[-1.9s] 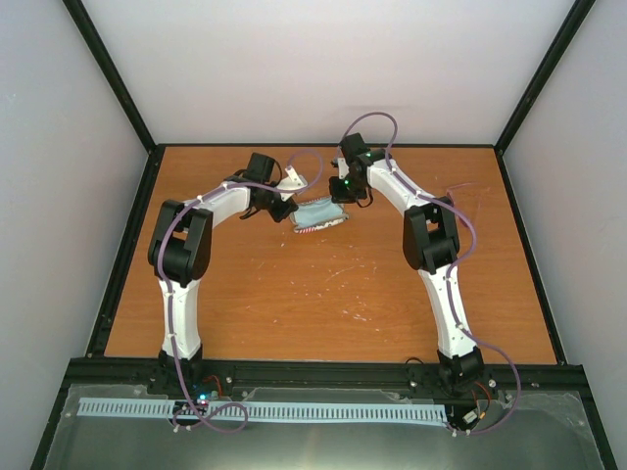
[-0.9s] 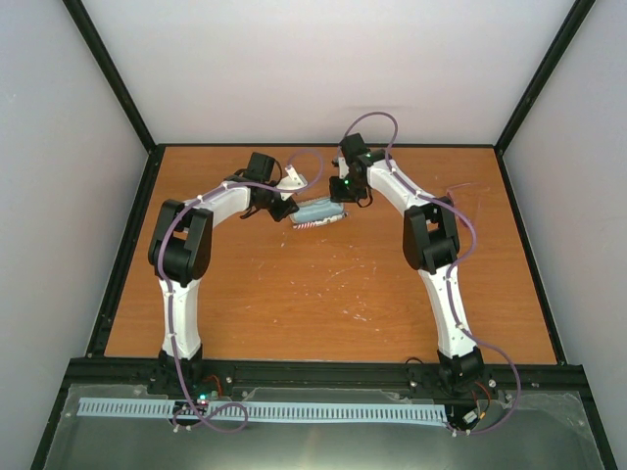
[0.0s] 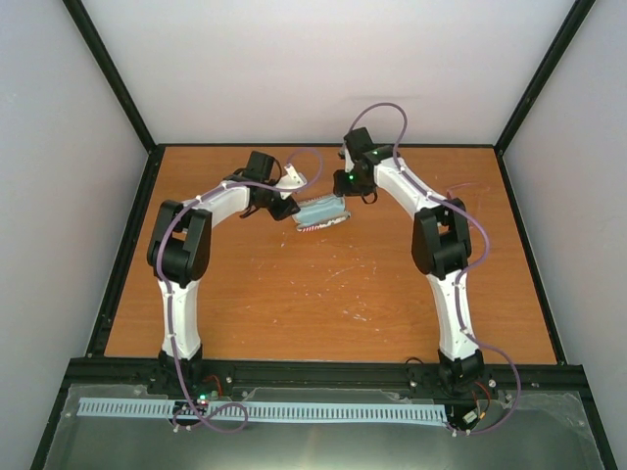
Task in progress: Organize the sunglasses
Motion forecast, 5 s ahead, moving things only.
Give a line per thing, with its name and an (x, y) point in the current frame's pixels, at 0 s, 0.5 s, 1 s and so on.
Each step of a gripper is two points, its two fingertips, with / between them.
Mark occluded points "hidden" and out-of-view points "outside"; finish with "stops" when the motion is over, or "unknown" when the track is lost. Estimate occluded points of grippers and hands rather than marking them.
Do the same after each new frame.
pink sunglasses: (462, 204) (462, 204) (462, 204) (461, 204) (447, 212) (418, 231) (418, 232) (418, 232) (418, 232) (418, 232) (410, 224)
robot's left gripper: (291, 201)/(298, 210) (289, 182)/(301, 197) (292, 175)/(303, 190) (291, 178)/(303, 192) (292, 175)/(304, 189) (294, 178)/(305, 192) (292, 183)/(303, 197) (279, 172)/(290, 186) (265, 167)/(277, 180) (256, 166)/(269, 178) (255, 167)/(267, 179)
robot's right gripper: (335, 192)/(350, 191) (422, 174)/(441, 179) (446, 190)/(462, 195) (439, 190)/(454, 196) (426, 199)/(438, 205) (393, 221)/(404, 224) (406, 191)/(424, 201) (424, 218)/(430, 238) (414, 223)/(416, 242) (412, 227)/(413, 244) (413, 233)/(413, 244)

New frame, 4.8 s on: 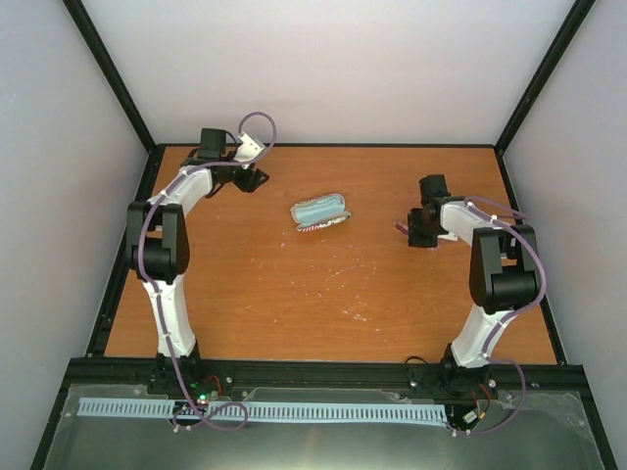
pink sunglasses: (417, 233) (400, 210) (380, 188) (347, 175) (318, 164) (328, 167) (324, 155) (315, 157) (322, 166) (340, 159) (353, 149)
robot's left gripper: (254, 166)/(267, 178) (255, 164)/(268, 175) (274, 141)/(278, 146) (302, 127)/(302, 130) (322, 151)/(322, 153) (296, 134)/(299, 138) (307, 162)/(307, 164) (314, 177)/(314, 179) (318, 170)/(318, 178) (325, 188)/(325, 188) (323, 236)/(323, 236)
robot's right gripper: (411, 228)/(412, 243) (414, 236)/(414, 238) (391, 183)/(392, 184) (340, 173)/(341, 174) (319, 166)/(319, 166) (330, 175)/(330, 175) (326, 151)/(326, 151) (309, 161)/(309, 161) (314, 174)/(314, 174) (365, 135)/(365, 136) (351, 154)/(351, 155)

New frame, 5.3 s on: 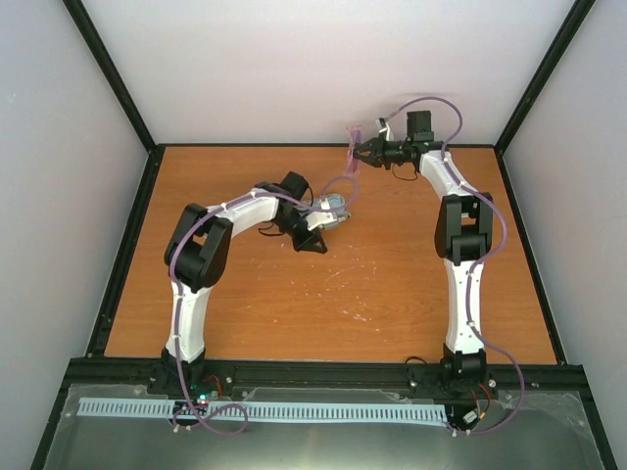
pink sunglasses: (354, 151) (355, 152) (354, 159) (345, 168) (338, 178) (333, 187) (331, 195) (331, 201) (334, 202) stops
light blue cloth: (319, 211) (319, 211) (325, 208) (326, 208) (327, 208) (328, 208) (329, 208) (330, 209) stops
robot's left gripper: (324, 251)/(324, 251) (318, 250)/(318, 250) (305, 229)/(305, 229) (304, 213)/(304, 213) (304, 203)/(305, 205) (303, 198)/(305, 200) (292, 187)/(297, 194) (280, 187)/(285, 193) stops
robot's right gripper: (351, 154)/(351, 154) (352, 155)/(353, 156) (351, 162)/(352, 162) (341, 170)/(342, 170) (337, 181)/(338, 181) (324, 192)/(325, 193) (322, 198)/(324, 198) (325, 208)/(326, 209) (331, 201)/(333, 202) (334, 201)/(336, 202) (336, 206)/(337, 207)

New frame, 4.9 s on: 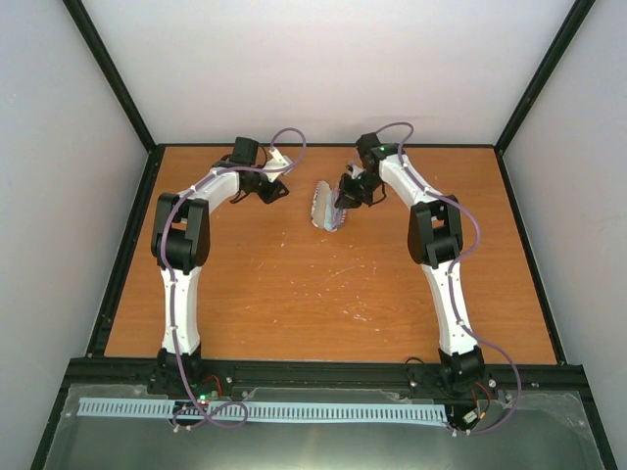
flag-print glasses case: (328, 207) (335, 207) (342, 205) (348, 204) (351, 204) (348, 204) (339, 204) stops
pink sunglasses: (338, 204) (340, 206) (345, 204) stops
light blue cloth: (333, 209) (337, 209) (344, 208) (351, 208) (353, 208) (350, 207) (344, 206) stops
robot's left gripper: (282, 187)/(287, 193) (289, 187)/(294, 193) (305, 188)/(310, 194) (306, 187)/(311, 193) (314, 191)/(315, 193) (335, 200)/(336, 202) (335, 201)/(335, 202) (329, 200)/(329, 200) (301, 193)/(301, 193) (314, 202)/(314, 202) (320, 209)/(320, 209)
robot's right gripper: (336, 207)/(338, 207) (337, 211)/(340, 213) (337, 210)/(348, 215) (343, 207)/(355, 213) (344, 205)/(356, 212) (347, 197)/(360, 205) (350, 198)/(362, 205) (351, 197)/(363, 204) (358, 189)/(367, 195) (368, 196)/(369, 197) (359, 200)/(359, 200)

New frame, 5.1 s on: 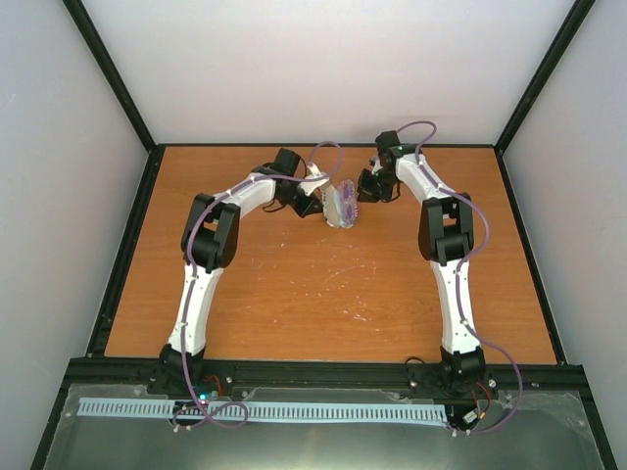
robot's left gripper: (322, 211)/(322, 211) (328, 200)/(328, 200) (330, 201)/(330, 201) stops
robot's right gripper: (358, 200)/(359, 200) (350, 201)/(350, 201) (352, 202)/(352, 202) (360, 191)/(360, 191) (349, 203)/(350, 203) (351, 211)/(351, 211) (349, 213)/(349, 213) (354, 202)/(356, 203) (368, 197)/(370, 198) (357, 208)/(358, 208) (357, 208)/(357, 208)

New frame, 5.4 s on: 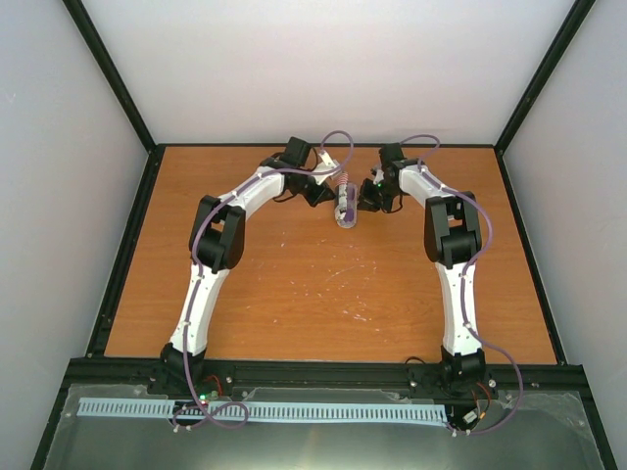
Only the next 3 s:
robot's left gripper: (335, 198)/(335, 198) (340, 200)/(340, 201) (341, 201)/(341, 201) (342, 200)/(343, 200) (354, 217)/(354, 217) (345, 192)/(351, 202) (278, 134)/(302, 149)
robot's right gripper: (357, 208)/(358, 208) (360, 207)/(360, 208) (359, 209)/(359, 210) (356, 210)/(357, 210) (350, 220)/(351, 220) (377, 196)/(379, 198) (393, 194)/(400, 198)

